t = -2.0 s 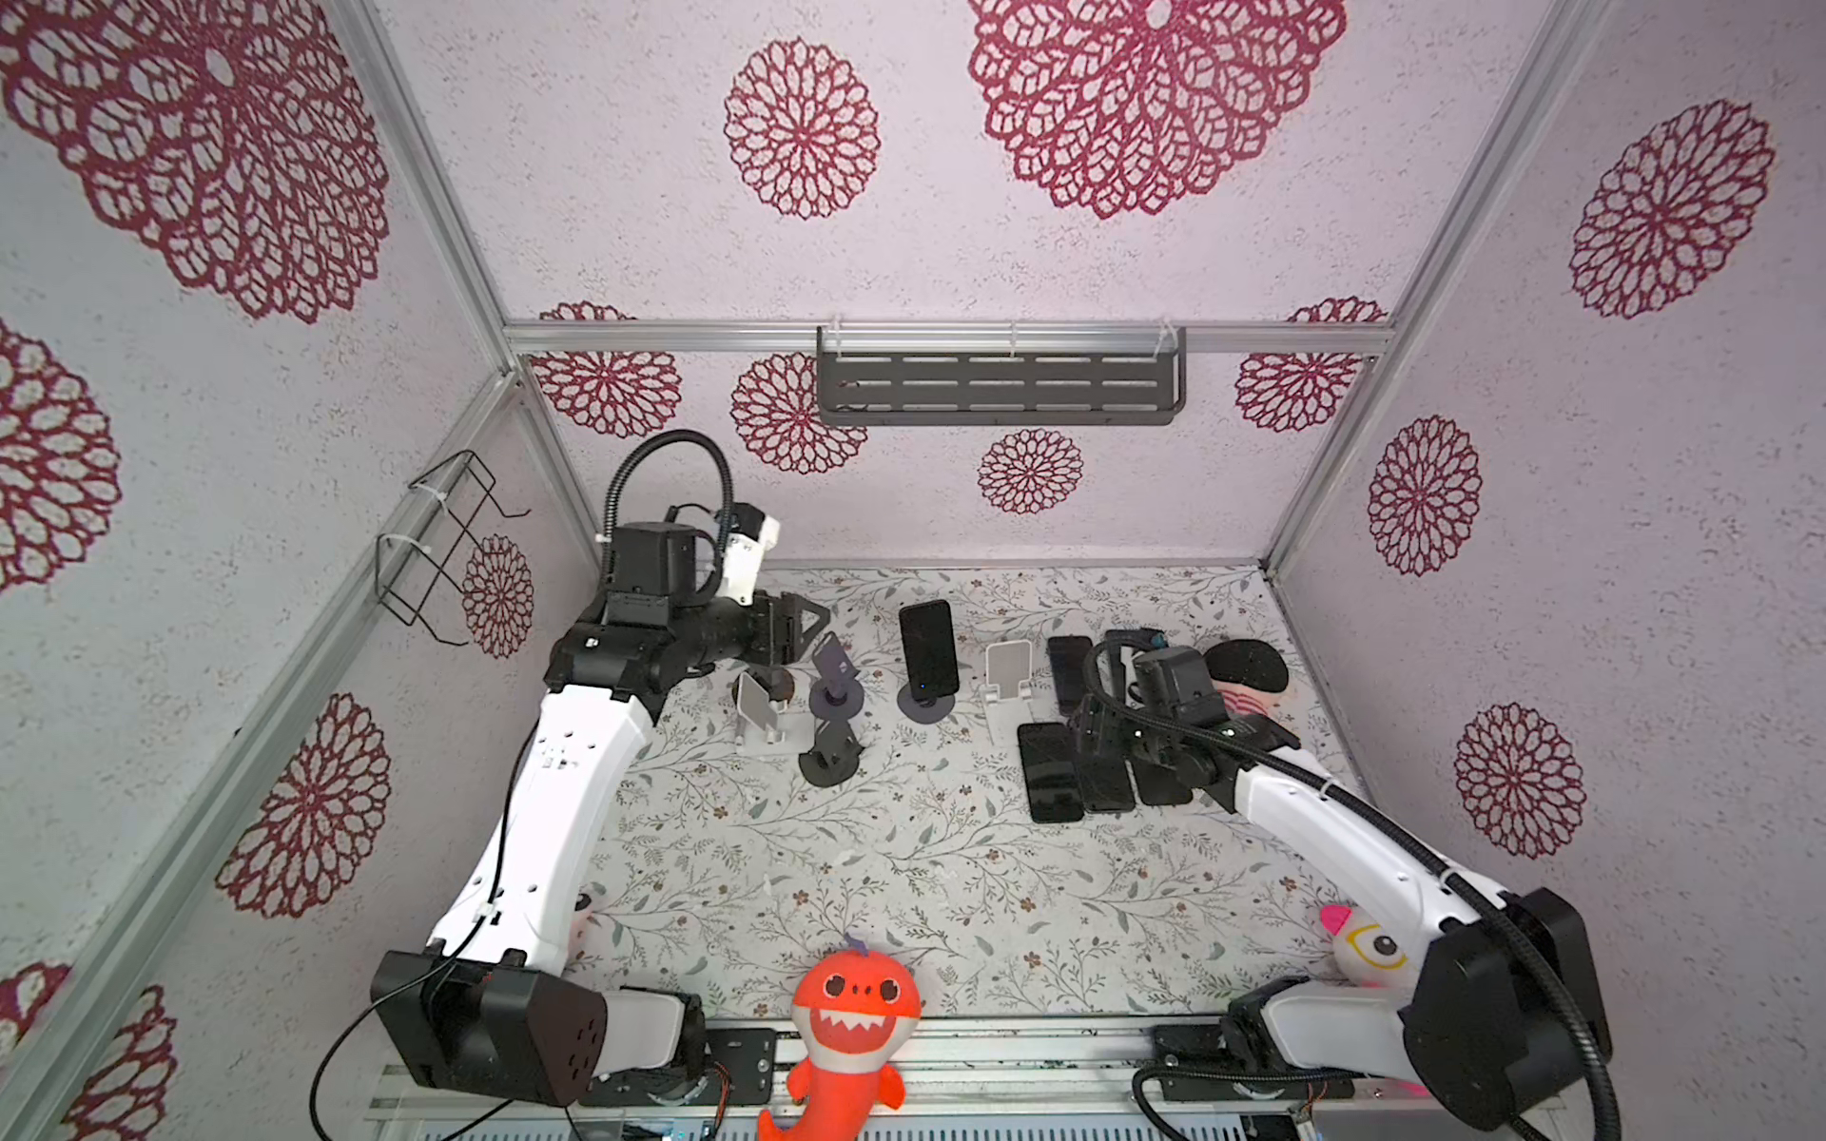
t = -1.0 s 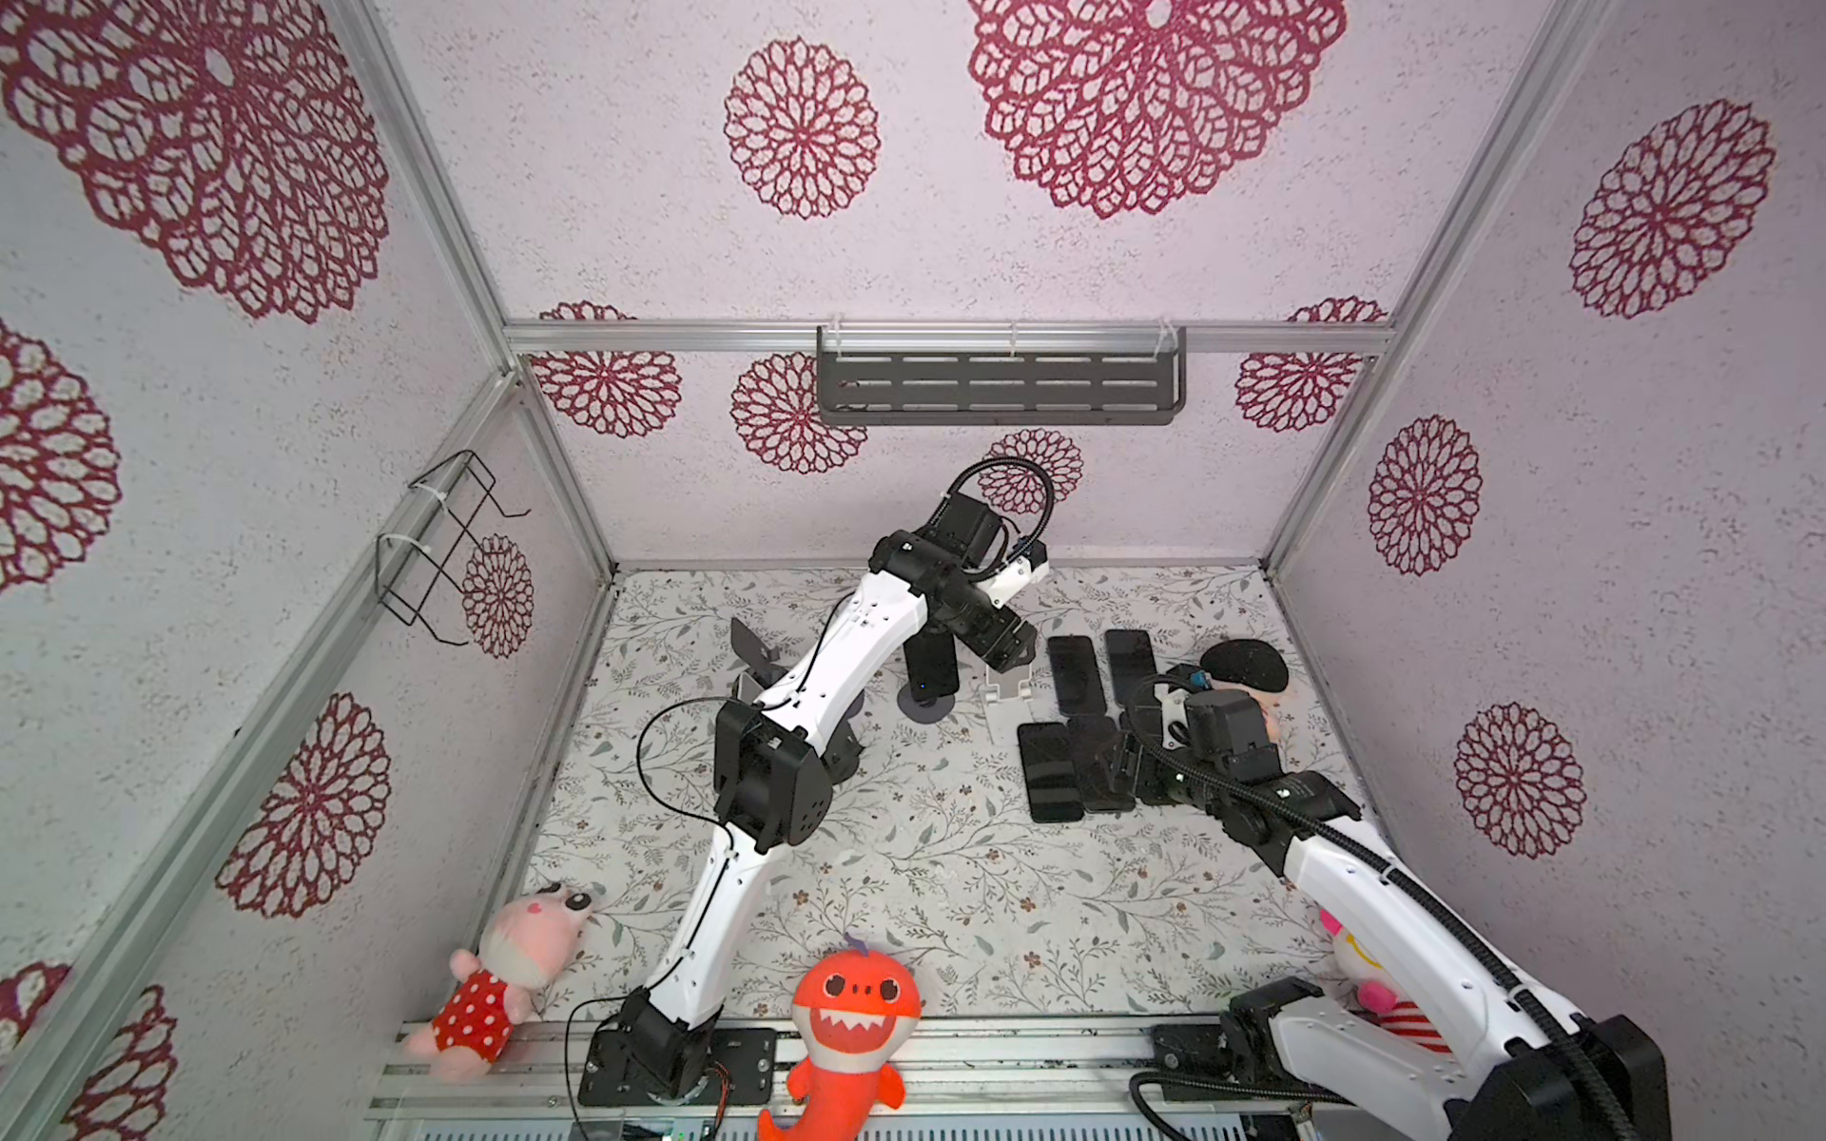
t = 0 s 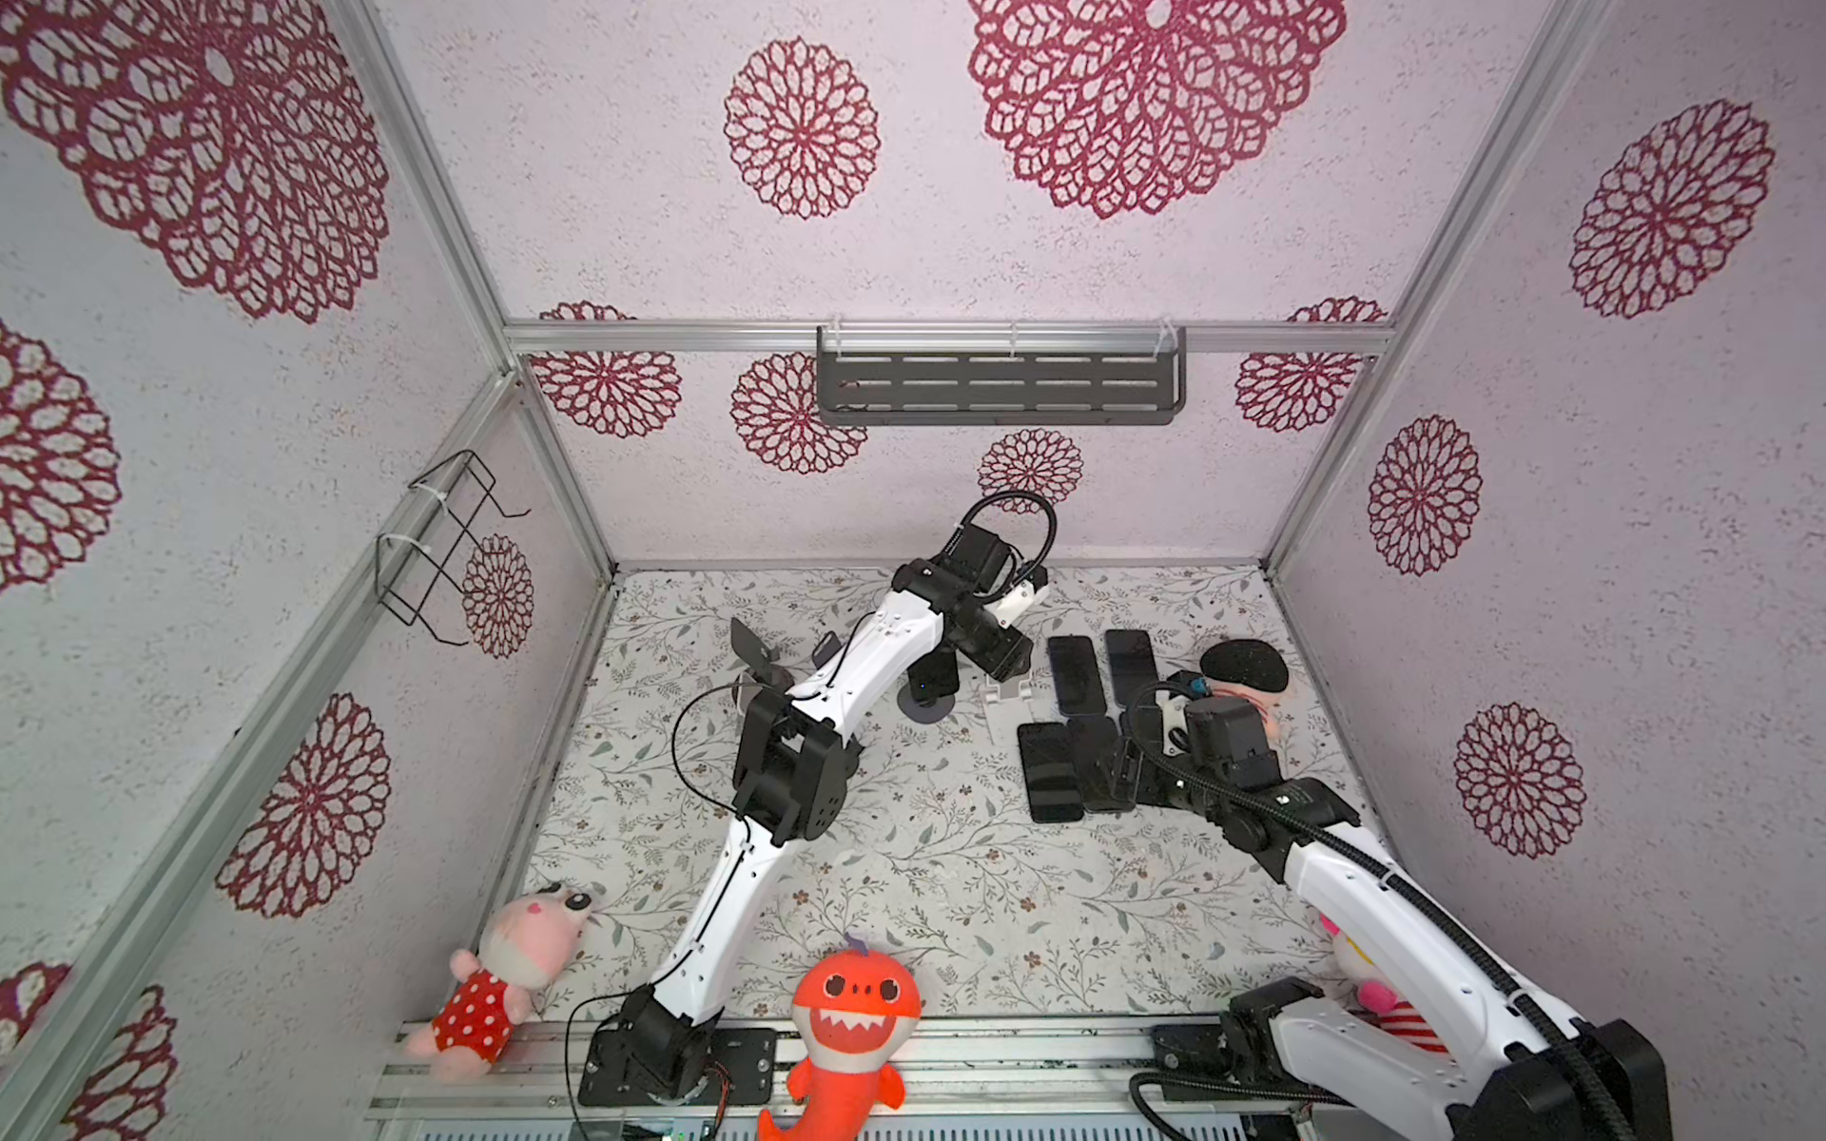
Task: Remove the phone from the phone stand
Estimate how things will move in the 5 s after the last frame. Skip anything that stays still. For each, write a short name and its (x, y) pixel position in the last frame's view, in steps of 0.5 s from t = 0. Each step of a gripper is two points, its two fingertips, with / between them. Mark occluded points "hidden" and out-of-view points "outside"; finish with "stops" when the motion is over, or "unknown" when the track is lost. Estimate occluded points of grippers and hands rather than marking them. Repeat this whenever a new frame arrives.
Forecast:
white phone stand: (1007, 676) (1007, 676) (1024, 682) (1038, 682) (1043, 628) (834, 546) (723, 597) (682, 684) (685, 699) stops
robot's left gripper: (1001, 648)/(1029, 670) (1018, 648)/(1028, 656) (1039, 655)/(1042, 657) (1053, 618)/(1056, 620) (1055, 560)/(1058, 562) (822, 450)/(827, 450) (601, 628)/(605, 625) (601, 658)/(605, 655) (613, 669)/(616, 667) stops
robot's right gripper: (1102, 758)/(1154, 766) (1103, 761)/(1155, 768) (1107, 756)/(1157, 764) (1109, 750)/(1160, 758) (1115, 746)/(1166, 754) (1109, 753)/(1162, 767) (1073, 753)/(1125, 770) (1064, 752)/(1115, 767) (1038, 739)/(1088, 750) (1022, 741)/(1073, 747) (990, 744)/(1028, 745)

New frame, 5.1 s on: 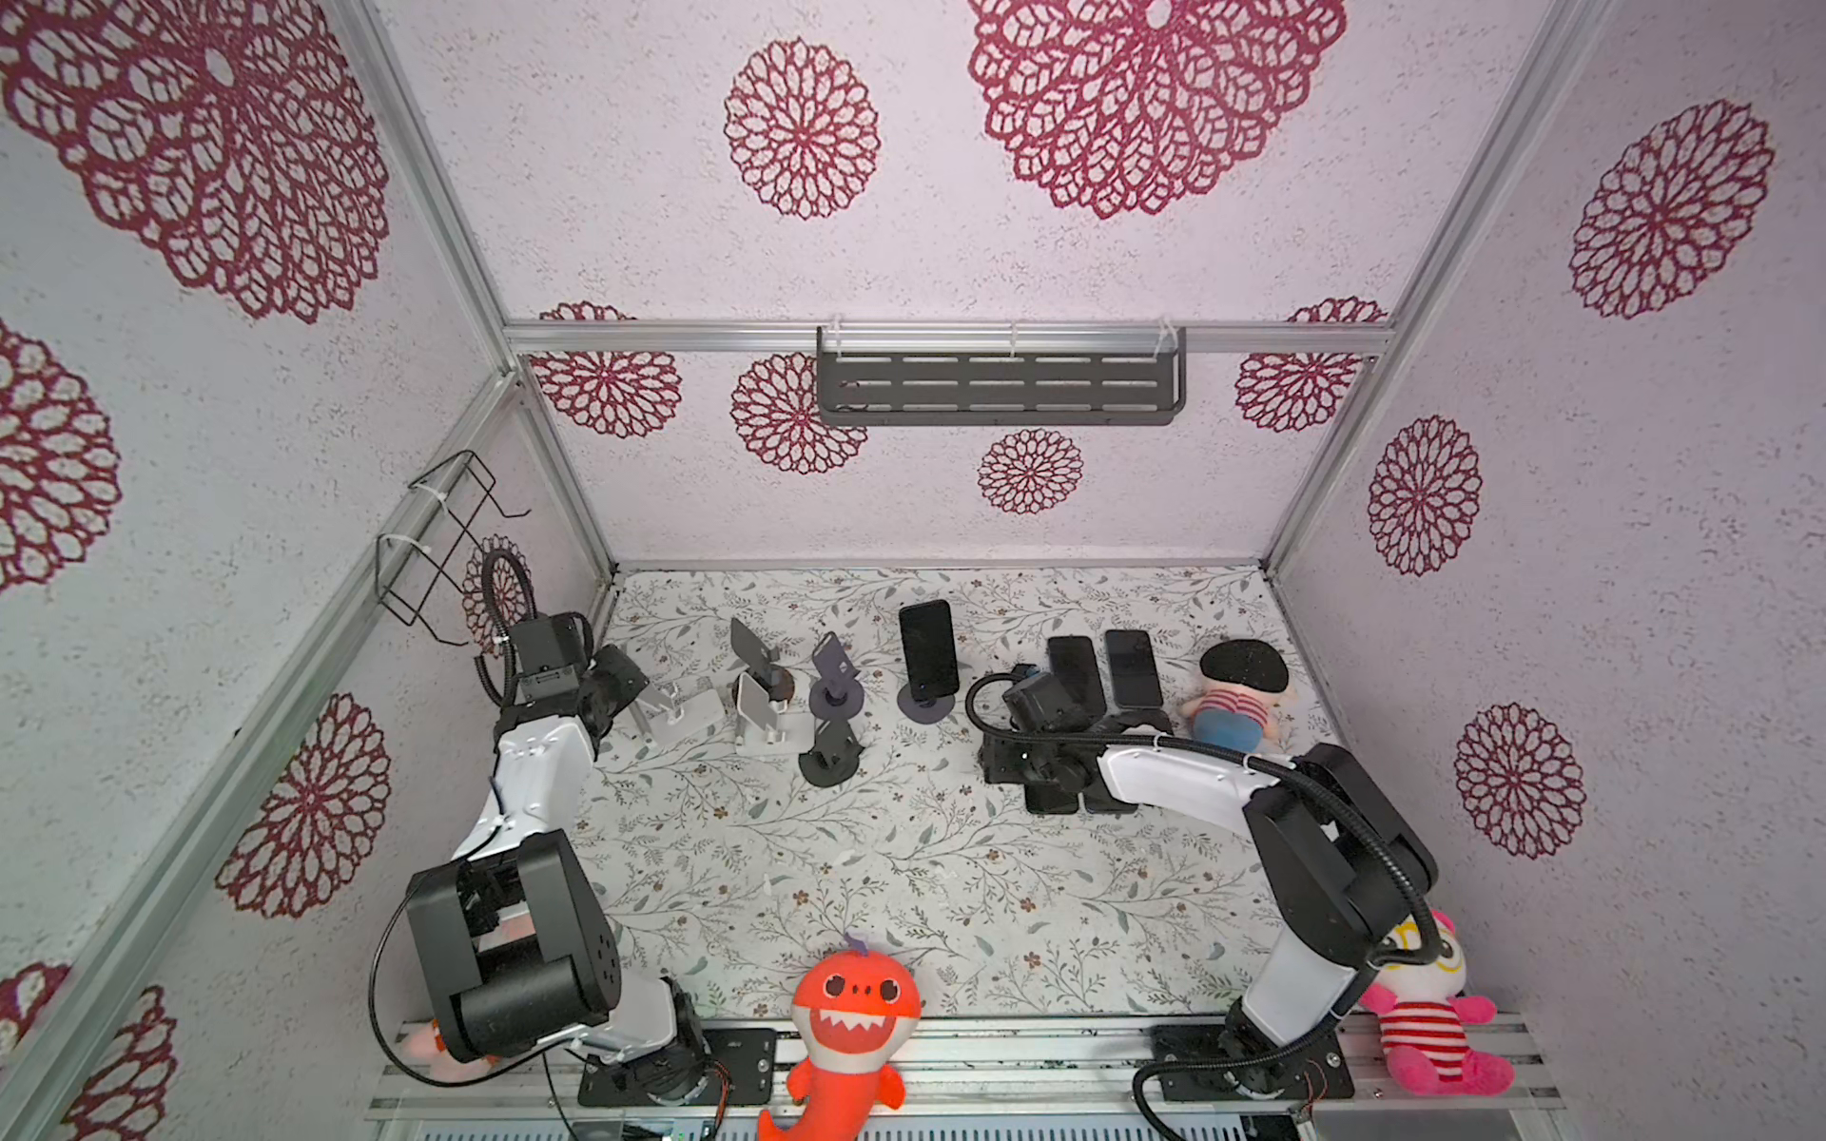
robot's left gripper: (617, 679)/(620, 676) (627, 686)/(630, 683) (635, 683)/(639, 679) (634, 690)/(658, 671) (555, 622)/(624, 578) (594, 652)/(660, 614) (582, 648)/(645, 607) (580, 644)/(642, 603) (579, 644)/(640, 603) (572, 646)/(632, 602) (566, 646)/(625, 602)
robot's right gripper: (981, 756)/(1019, 757) (982, 768)/(1019, 769) (977, 761)/(1024, 759) (976, 709)/(1031, 698) (933, 690)/(995, 676) (906, 671)/(972, 661) (894, 662)/(957, 653) (897, 648)/(953, 643) stops

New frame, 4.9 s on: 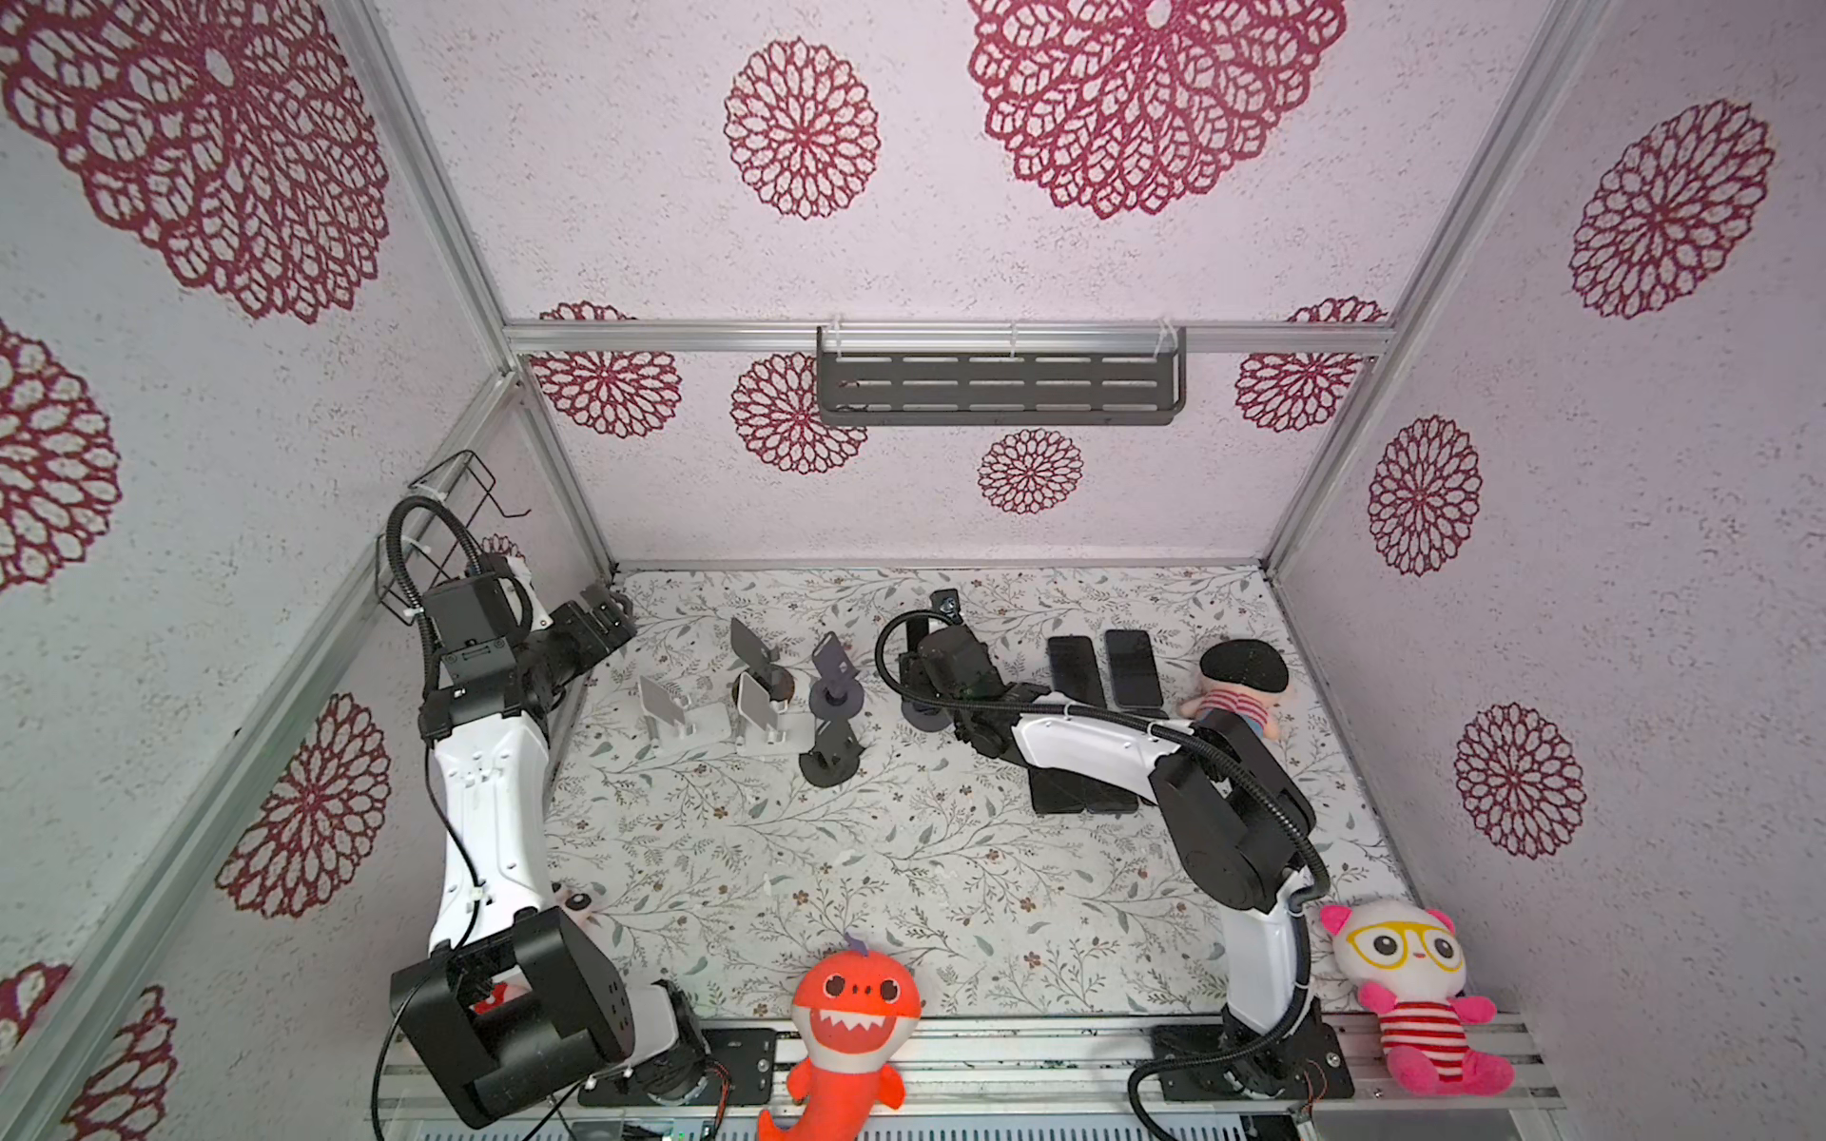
black phone: (933, 650) (944, 642) (1022, 644) (1029, 660) (1033, 672) stops
robot's right gripper: (907, 655)/(956, 649) (917, 640)/(969, 633) (1008, 641)/(1060, 641) (1020, 656)/(1069, 653) (1007, 667)/(1053, 663) (1002, 671)/(1053, 667) (1007, 677)/(1051, 674) (983, 667)/(1017, 664) (983, 682)/(1001, 680) (991, 679)/(1008, 678) (998, 674)/(1017, 673)

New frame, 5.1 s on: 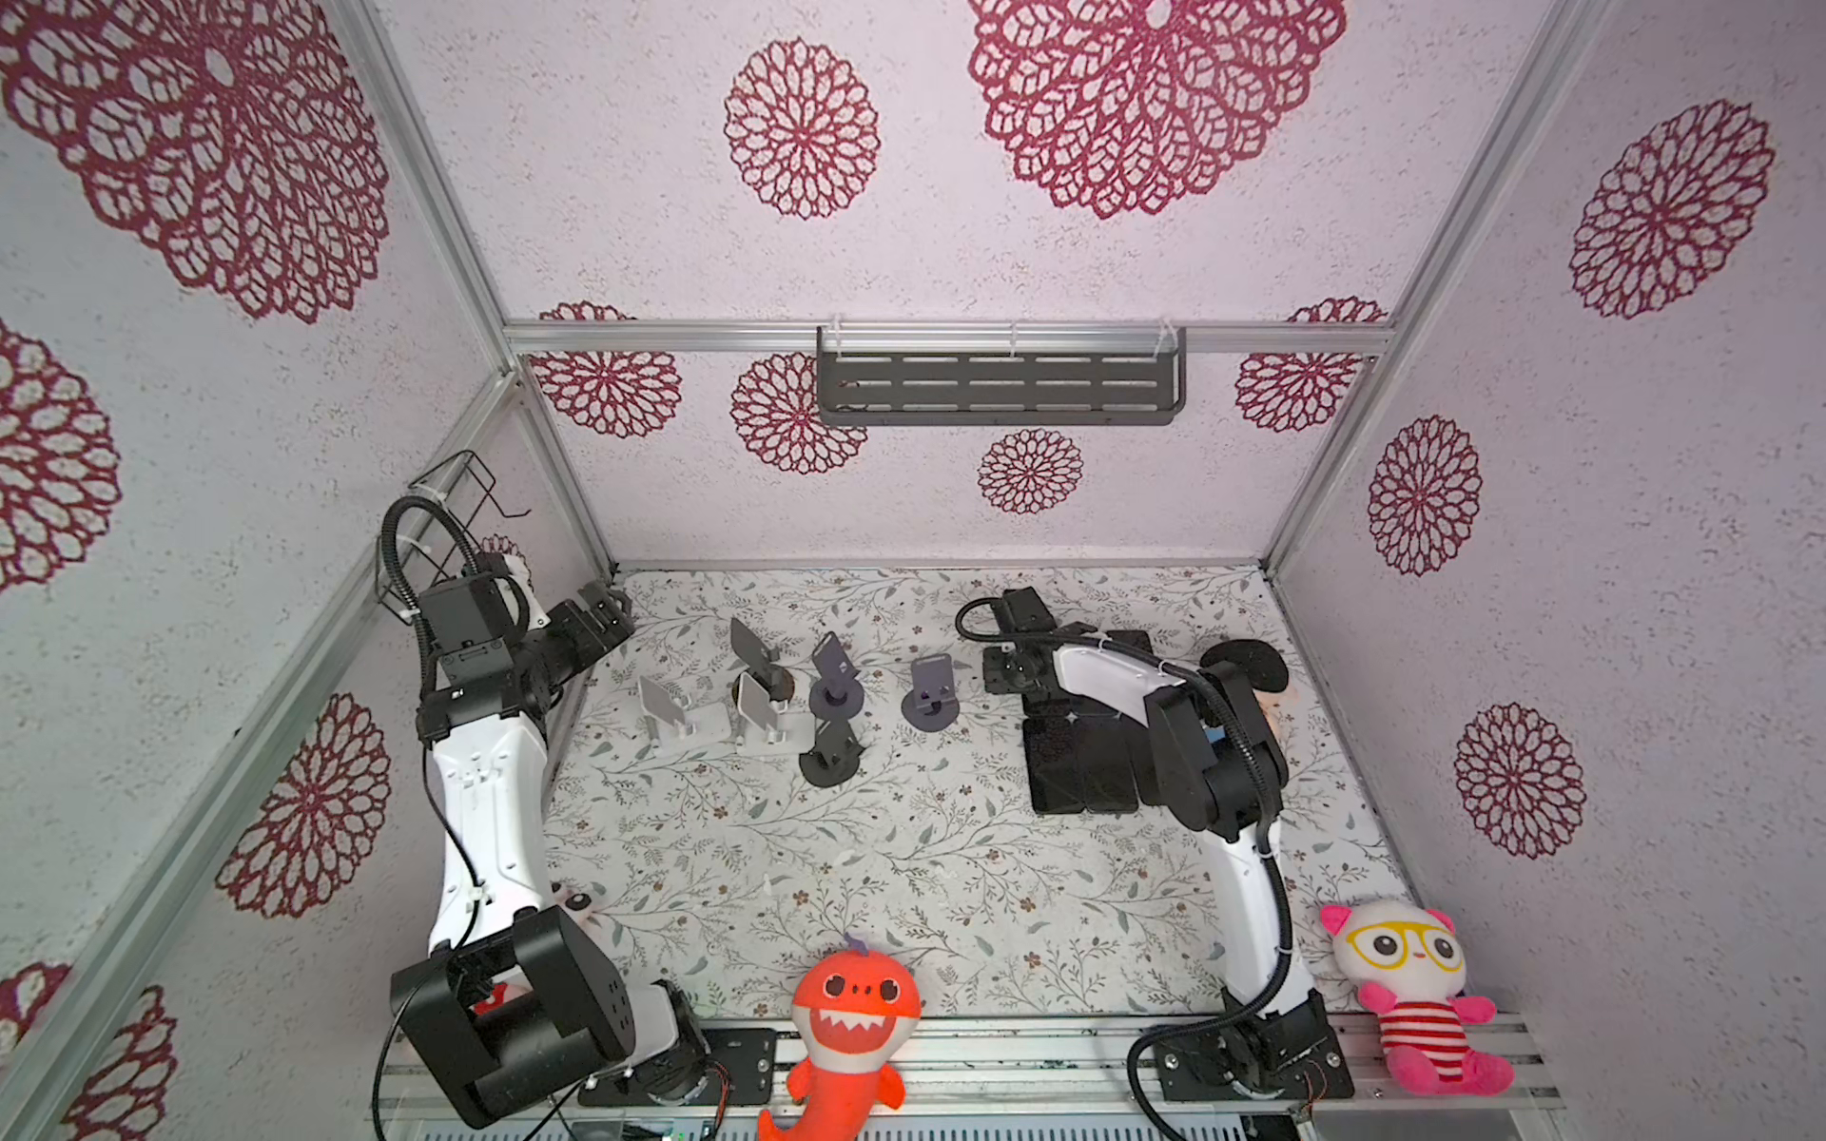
white phone stand: (679, 710) (679, 710) (679, 710) (679, 709) (676, 684) (670, 625) stops
robot's left gripper: (566, 644)/(624, 599) (568, 646)/(627, 602) (618, 670)/(673, 636) (636, 709)/(662, 693) (640, 678)/(645, 675) (647, 607)/(651, 605) (623, 641)/(679, 616) (637, 716)/(704, 692) (646, 722)/(714, 703) (622, 718)/(691, 697) (623, 712)/(693, 692)
robot's right gripper: (997, 673)/(1017, 673) (1001, 656)/(1035, 655) (1058, 668)/(1108, 667) (1127, 675)/(1180, 680) (1141, 685)/(1195, 692) (1161, 697)/(1216, 705) (1164, 717)/(1229, 725) (1167, 739)/(1243, 746) (1161, 737)/(1235, 743) (1177, 724)/(1251, 733) (1177, 717)/(1251, 726)

